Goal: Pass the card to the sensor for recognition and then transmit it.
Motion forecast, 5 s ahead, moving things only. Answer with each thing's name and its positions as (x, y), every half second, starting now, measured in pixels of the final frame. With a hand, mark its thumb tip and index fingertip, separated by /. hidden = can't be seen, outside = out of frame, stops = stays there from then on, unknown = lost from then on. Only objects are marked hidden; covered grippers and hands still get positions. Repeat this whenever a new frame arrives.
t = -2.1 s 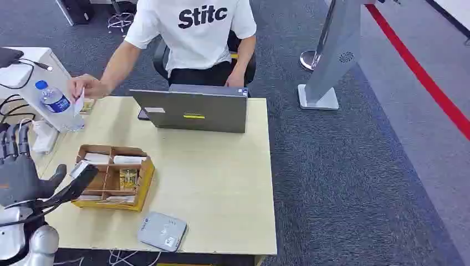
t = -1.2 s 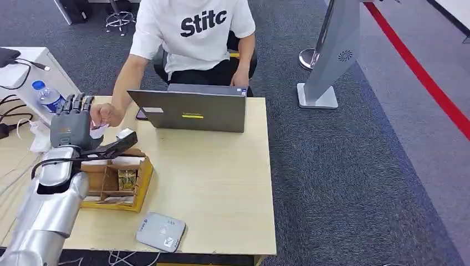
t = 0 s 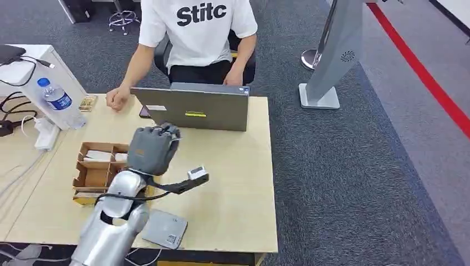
white ID card: (169, 140) (192, 184) (208, 220) (201, 220) (175, 228) (146, 239) (118, 250) (90, 261) (100, 245) (111, 230) (122, 214)
yellow cardboard box with compartments: (115, 176) (112, 176) (110, 177) (111, 176) (117, 173) (114, 177) (110, 181) stops
five-fingered robot hand: (175, 142)/(175, 132) (198, 187)/(199, 178) (214, 223)/(216, 214) (206, 224)/(208, 216) (179, 234)/(181, 223) (151, 244)/(152, 233) (123, 254)/(124, 244) (95, 265)/(95, 254) (106, 249)/(105, 239) (116, 233)/(115, 224) (126, 217)/(124, 209)
human hand on the left: (117, 101)/(113, 108) (114, 102)/(110, 109) (112, 102)/(108, 110) (112, 101)/(109, 110) (119, 98)/(115, 107) (116, 101)/(111, 109) (113, 104)/(108, 112) stops
human hand on the right: (225, 83)/(229, 90) (220, 83)/(225, 89) (217, 83)/(221, 89) (217, 82)/(222, 89) (222, 81)/(227, 87) (220, 83)/(225, 89) (218, 85)/(223, 91) stops

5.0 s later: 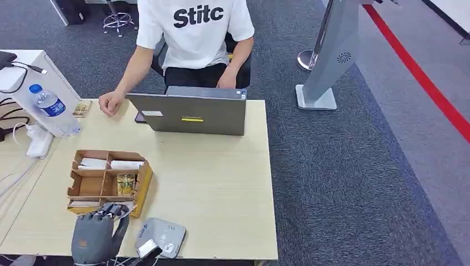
white ID card: (122, 214) (132, 214) (144, 218) (157, 233) (160, 236) (138, 221) (77, 187) (24, 165) hidden hidden (26, 94)
five-fingered robot hand: (126, 217)/(124, 209) (138, 216)/(137, 208) (147, 220)/(146, 212) (159, 236)/(158, 227) (161, 238)/(161, 230) (140, 224)/(138, 215) (79, 189)/(76, 181) (32, 165)/(29, 157) outside outside (26, 101)/(24, 89)
human hand on the left: (112, 106)/(107, 114) (112, 106)/(107, 114) (112, 106)/(107, 114) (112, 106)/(107, 114) (112, 106)/(107, 114) (110, 103)/(105, 111) (96, 102)/(89, 110) (48, 112)/(42, 115) (1, 119)/(0, 115) outside (29, 90)/(20, 85)
human hand on the right: (217, 87)/(222, 93) (217, 87)/(222, 93) (217, 87)/(222, 93) (217, 87)/(222, 93) (217, 87)/(222, 93) (218, 87)/(222, 93) (218, 87)/(223, 93) (221, 87)/(226, 93) (227, 87)/(231, 93) (229, 87)/(234, 94) (231, 87)/(235, 93)

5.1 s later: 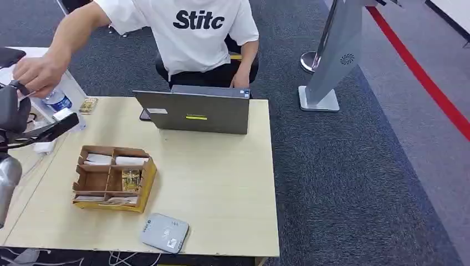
white ID card: (26, 94) (59, 86) (91, 77) (89, 93) (87, 109) (87, 108) stops
five-fingered robot hand: (26, 101)/(24, 89) (40, 119)/(32, 89) (53, 137)/(40, 88) (52, 179)/(55, 133) (52, 222)/(71, 178) (77, 223)/(85, 179) (91, 219)/(96, 178) (96, 215)/(99, 175) (99, 213)/(102, 172) stops
human hand on the left: (29, 90)/(20, 85) (61, 80)/(53, 77) (92, 71)/(87, 70) (93, 88)/(86, 89) (93, 105)/(86, 107) (89, 104)/(82, 106) (95, 102)/(89, 104) (113, 106)/(108, 112) stops
human hand on the right: (231, 87)/(236, 93) (228, 86)/(232, 93) (224, 85)/(228, 92) stops

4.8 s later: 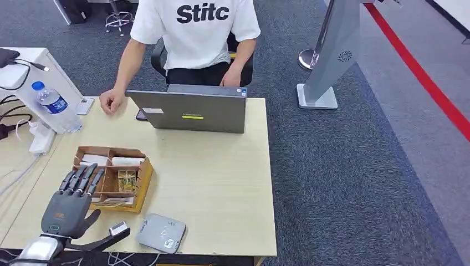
yellow cardboard box with compartments: (112, 179) (112, 179) (111, 180) (109, 182) (108, 184) (99, 184) (86, 184) (86, 184) (86, 184) (86, 184) (94, 171)
gold patterned card: (116, 202) (116, 202) (115, 203) (114, 205) (112, 207) (107, 205) (101, 201) (101, 201) (101, 201) (101, 201) (106, 189)
five-fingered robot hand: (98, 211)/(103, 170) (98, 214)/(102, 173) (97, 216)/(101, 179) (94, 213)/(97, 187) (91, 209)/(93, 194) (82, 206)/(84, 195) (70, 202)/(73, 191) (50, 180)/(51, 170) (35, 159)/(35, 149) (51, 167)/(45, 135) (72, 172)/(66, 132)
human hand on the left: (114, 107)/(109, 113) (114, 107)/(109, 113) (114, 107)/(109, 113) (114, 107)/(109, 113) (114, 107)/(109, 113) (114, 107)/(109, 113) (114, 107)/(109, 113) (114, 107)/(109, 113) (104, 104)/(101, 109) (108, 129)/(93, 135) (122, 136)/(109, 141)

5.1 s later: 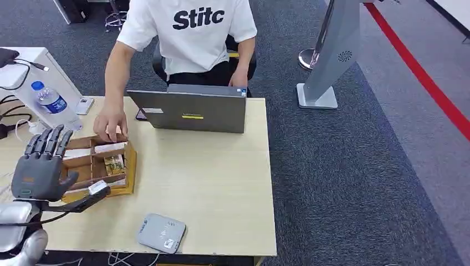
yellow cardboard box with compartments: (96, 168) (104, 162) (106, 161) (109, 162) (112, 170) (109, 173) (102, 171) (102, 171) (103, 172) stops
gold patterned card: (107, 186) (111, 183) hidden hidden hidden (115, 195) (108, 193) (108, 193) (110, 194) (112, 194) (114, 195)
five-fingered robot hand: (76, 173)/(70, 132) (108, 177)/(107, 136) (130, 180)/(135, 142) (132, 196)/(137, 158) (123, 203)/(129, 165) (111, 202)/(114, 163) (108, 200)/(110, 161) (113, 197)/(114, 158) (114, 197)/(115, 167) (113, 198)/(115, 178) (113, 198)/(115, 189)
human hand on the left: (125, 137)/(114, 142) (135, 134)/(122, 139) (137, 134)/(124, 138) (139, 133)/(127, 138) (143, 140)/(131, 146) (140, 144)/(127, 151) (133, 136)/(123, 142) (133, 116)/(127, 121) (132, 115)/(127, 119) (131, 118)/(125, 121) (130, 120)/(123, 123)
human hand on the right: (229, 85)/(234, 92) (229, 85)/(234, 92) (229, 85)/(234, 92) (232, 85)/(237, 91) (242, 78)/(249, 83) (246, 72)/(254, 76) (247, 73)/(255, 75) (247, 74)/(255, 76) (246, 76)/(254, 78) (246, 79)/(253, 82) (245, 82)/(252, 85)

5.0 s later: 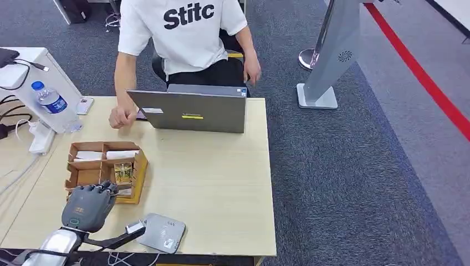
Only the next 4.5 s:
gold patterned card: (114, 195) (88, 168) (52, 118) (41, 94) (50, 93) (84, 100) (95, 105) stops
five-fingered robot hand: (113, 198)/(115, 189) (90, 170)/(90, 161) (52, 121)/(51, 112) (35, 101)/(34, 90) (39, 107)/(31, 88) (60, 130)/(22, 87) outside outside outside outside
human hand on the left: (130, 120)/(123, 123) (92, 113)/(86, 122) (60, 103)/(52, 111) (50, 93)/(39, 97) (56, 90)/(45, 90) (85, 97)/(80, 96) (102, 99)/(96, 100) (118, 97)/(111, 102) (131, 99)/(123, 106) (135, 107)/(130, 112)
human hand on the right: (245, 82)/(252, 85) (244, 86)/(250, 92) (243, 86)/(250, 93) (241, 84)/(247, 91) (238, 82)/(244, 87) (236, 82)/(242, 88) stops

